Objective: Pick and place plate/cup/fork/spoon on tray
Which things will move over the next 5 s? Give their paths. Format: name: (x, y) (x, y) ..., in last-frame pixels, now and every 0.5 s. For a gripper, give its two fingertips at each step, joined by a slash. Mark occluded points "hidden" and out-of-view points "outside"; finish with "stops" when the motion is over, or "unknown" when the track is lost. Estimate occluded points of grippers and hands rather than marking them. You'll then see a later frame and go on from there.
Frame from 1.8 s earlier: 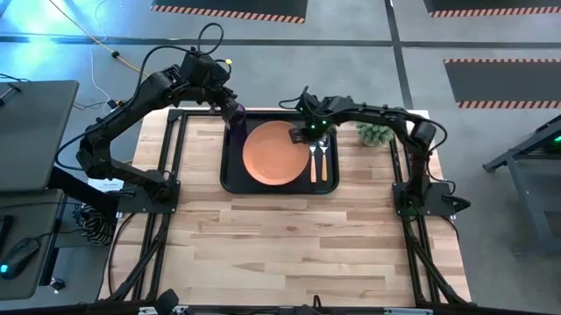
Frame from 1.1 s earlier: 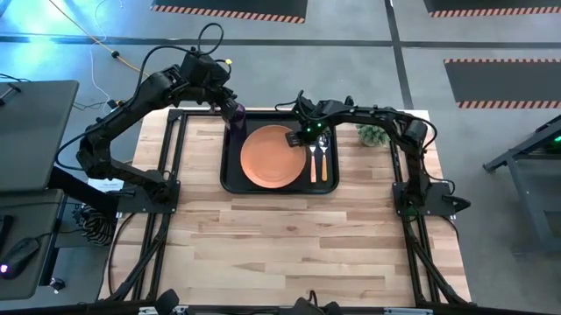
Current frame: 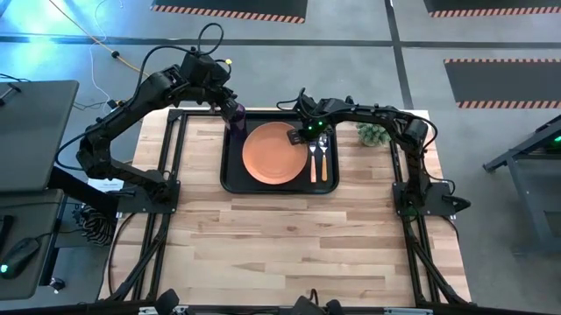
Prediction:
robot's left gripper: (232, 92)/(235, 96) (232, 92)/(235, 96) (232, 92)/(235, 96) (232, 100)/(235, 103) (237, 125)/(238, 130) (232, 155)/(233, 159) (226, 166)/(227, 171) (222, 169)/(222, 173) stops
robot's right gripper: (301, 143)/(301, 143) (300, 142)/(303, 141) (306, 139)/(308, 138) (287, 126)/(290, 124) (278, 108)/(279, 105) (313, 77)/(314, 74) (321, 55)/(323, 51) (330, 35)/(332, 32) (346, 51)/(348, 47) (405, 82)/(406, 77) (383, 113)/(385, 110)

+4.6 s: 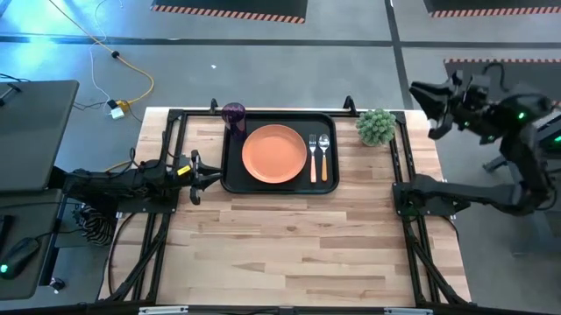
robot's right gripper: (407, 86)/(409, 82) (374, 119)/(375, 117) (350, 147)/(351, 144) (358, 155)/(359, 152) (357, 165)/(357, 162) (354, 172)/(354, 169) stops

